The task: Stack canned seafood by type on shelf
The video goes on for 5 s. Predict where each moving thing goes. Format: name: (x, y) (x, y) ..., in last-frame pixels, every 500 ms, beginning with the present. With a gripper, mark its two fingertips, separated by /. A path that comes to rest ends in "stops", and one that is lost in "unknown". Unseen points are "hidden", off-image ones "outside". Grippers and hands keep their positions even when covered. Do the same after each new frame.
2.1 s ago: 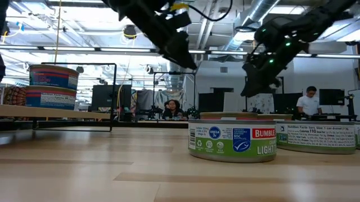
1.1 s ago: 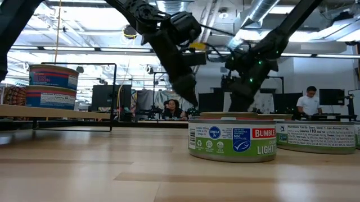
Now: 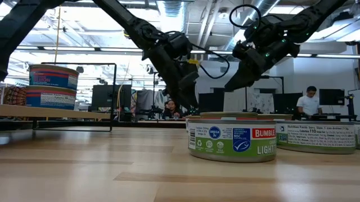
blue and pink salmon can: (199, 124) (199, 124) (195, 124) (188, 117) (183, 117) (178, 117) stops
robot's left gripper: (190, 106)/(195, 105) (191, 117)/(194, 116) (188, 117)/(188, 117) (175, 123)/(175, 123) (173, 111)/(173, 111) (176, 97)/(177, 102) (178, 92)/(176, 102) (166, 81)/(170, 87) (161, 70)/(167, 73) (162, 72)/(167, 75) (161, 73)/(166, 77)
robot's right gripper: (225, 87)/(225, 90) (225, 88)/(226, 91) (226, 88)/(226, 91) (226, 89)/(226, 92) (226, 89)/(226, 92) (223, 90)/(224, 93) (216, 94)/(217, 99) (200, 94)/(202, 97) (191, 87)/(194, 90) (178, 98)/(183, 99) (177, 96)/(185, 98)

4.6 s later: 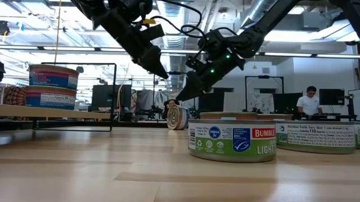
blue and pink salmon can: (178, 117) (178, 117) (178, 117) (177, 117) (176, 117) (173, 117) (170, 117) stops
robot's left gripper: (162, 72)/(167, 76) (160, 73)/(165, 77) (163, 74)/(168, 78) (164, 72)/(170, 76) (164, 73)/(170, 77) (160, 60)/(166, 61) (155, 58)/(160, 59) (155, 58)/(161, 58) (155, 58)/(161, 57) (153, 61)/(159, 60) (153, 61)/(158, 61)
robot's right gripper: (177, 98)/(182, 99) (177, 95)/(187, 99) (178, 96)/(190, 99) (177, 101)/(189, 103) (173, 108)/(185, 110) (169, 104)/(180, 106) (164, 92)/(177, 94) (163, 106)/(178, 108) (166, 107)/(179, 110) (168, 109)/(178, 111) (174, 116)/(180, 117)

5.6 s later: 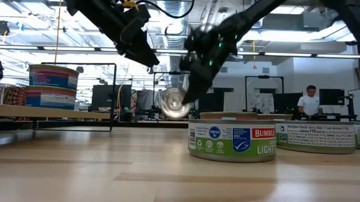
blue and pink salmon can: (175, 103) (169, 80) (165, 71) (145, 66) (100, 45) (72, 35) (50, 31) (55, 40) (66, 49) (65, 52) (61, 54)
robot's left gripper: (154, 65)/(159, 63) (161, 65)/(167, 61) (162, 65)/(164, 63) (148, 61)/(149, 55) (101, 42)/(100, 31) (66, 33)/(66, 19) (58, 34)/(55, 17) (59, 41)/(58, 26) (65, 51)/(69, 37) (61, 55)/(66, 41) (56, 59)/(61, 40)
robot's right gripper: (183, 103)/(185, 105) (177, 75)/(177, 78) (175, 71)/(175, 74) (185, 28)/(182, 42) (183, 22)/(181, 40) (179, 23)/(179, 42) (177, 17)/(177, 38) (176, 13)/(176, 34) stops

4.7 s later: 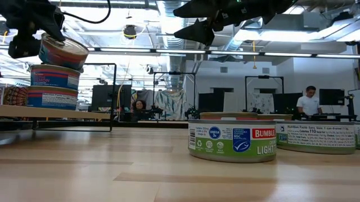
blue and pink salmon can: (64, 52) (60, 56) (58, 57) stops
robot's left gripper: (59, 58)/(65, 41) (50, 62)/(54, 43) (72, 43)/(72, 25) (117, 48)/(115, 42) (151, 53)/(149, 50) (176, 46)/(175, 42) (176, 48)/(174, 44) (178, 46)/(177, 45) stops
robot's right gripper: (176, 13)/(176, 35) (175, 13)/(176, 35) (175, 19)/(176, 39) (202, 68)/(205, 83) (223, 97)/(227, 103) (251, 109)/(259, 113) (261, 118)/(268, 121) (271, 124)/(276, 125) (274, 124)/(275, 124) (280, 124)/(280, 124) (277, 123)/(278, 123)

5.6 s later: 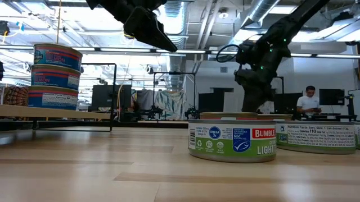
robot's left gripper: (176, 49)/(174, 50) (174, 53)/(170, 53) (175, 51)/(171, 52) (175, 51)/(171, 52) (174, 52)/(171, 53) (174, 52)/(171, 54) (176, 50)/(173, 52) (175, 50)/(172, 53) (178, 48)/(175, 48) (181, 43)/(179, 42) (177, 48)/(175, 47)
robot's right gripper: (244, 111)/(248, 114) (257, 122)/(260, 123) (264, 127)/(264, 127) (257, 116)/(259, 117) (254, 119)/(257, 121) (254, 120)/(256, 121) (266, 130)/(267, 131) (271, 117)/(273, 117) (259, 98)/(262, 97) (241, 96)/(257, 95) (242, 110)/(262, 106)

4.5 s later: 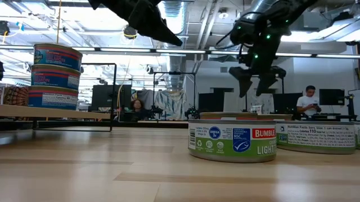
seafood can with silver lid: (256, 119) (256, 119) (253, 120) (242, 119) (235, 111) (227, 103) (216, 89) (195, 57) (190, 47) (191, 49) (188, 52)
robot's left gripper: (181, 43)/(179, 42) (177, 48)/(175, 47) (176, 50)/(173, 49) (176, 50)/(173, 48) (175, 52)/(173, 52) (172, 57)/(170, 56) (170, 59)/(169, 57) (176, 51)/(173, 51) (181, 42)/(180, 41) stops
robot's right gripper: (241, 96)/(257, 95) (242, 110)/(262, 106) (246, 107)/(266, 103) (241, 103)/(256, 100) (239, 118)/(253, 115) (239, 122)/(244, 121) (211, 92)/(213, 91) (191, 61)/(192, 60) (184, 45)/(186, 45) (183, 42)/(185, 42) (182, 37)/(184, 39)

